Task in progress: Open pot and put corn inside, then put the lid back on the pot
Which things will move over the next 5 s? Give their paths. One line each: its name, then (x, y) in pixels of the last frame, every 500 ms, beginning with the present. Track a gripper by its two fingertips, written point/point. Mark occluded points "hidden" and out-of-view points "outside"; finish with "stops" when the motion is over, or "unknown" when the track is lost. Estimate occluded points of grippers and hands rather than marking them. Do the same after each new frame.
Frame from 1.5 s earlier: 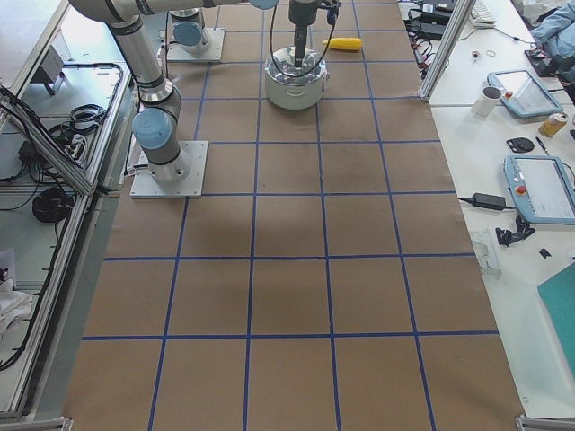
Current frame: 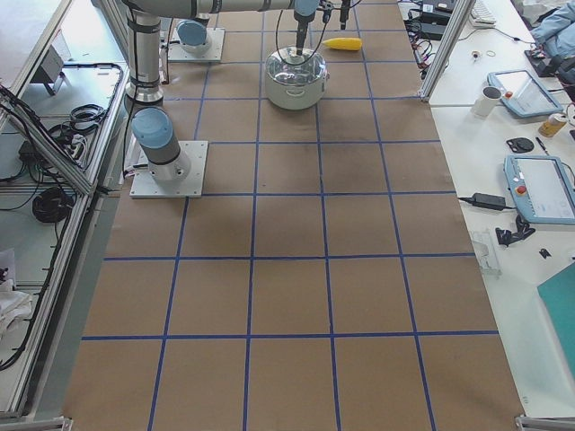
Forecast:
yellow corn cob: (343, 43) (343, 42) (343, 42) (342, 40) (337, 29) (332, 17) (326, 12) (314, 32) (302, 52) (296, 65) (296, 70)
robot's left gripper: (346, 23)/(343, 31) (345, 36)/(344, 43) (345, 42)/(344, 50) (344, 46)/(345, 50) (339, 32)/(340, 36) (335, 18)/(336, 21) (327, 16)/(328, 20) (305, 48)/(305, 52) (294, 61)/(294, 65) (296, 71)/(296, 75) (297, 74)/(297, 79)
robot's right gripper: (302, 43)/(300, 56) (298, 51)/(296, 63) (297, 54)/(294, 66) (296, 57)/(295, 64) (297, 53)/(296, 60) (300, 41)/(299, 49) (298, 44)/(297, 53) (296, 51)/(296, 61) stops

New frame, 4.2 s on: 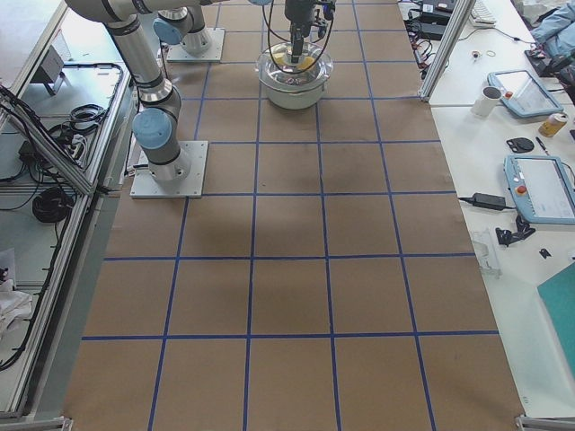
glass pot lid: (295, 66) (294, 66) (294, 66) (294, 64) (294, 62) (295, 59) (299, 52) (300, 55) (300, 58) (299, 60) (297, 63)
yellow corn cob: (296, 62) (296, 69) (296, 70) (296, 72) (296, 76) stops
robot's left gripper: (294, 66)/(294, 70) (297, 74)/(297, 78) (297, 73)/(297, 79) (294, 62)/(294, 74) (302, 40)/(304, 51) (317, 7)/(320, 18) outside outside outside stops
robot's right gripper: (295, 53)/(295, 62) (295, 53)/(295, 62) (295, 53)/(295, 62) (295, 52)/(296, 62) (295, 52)/(296, 61) (295, 47)/(295, 56) (300, 41)/(298, 48) (304, 43)/(302, 50) (300, 51)/(299, 58) stops

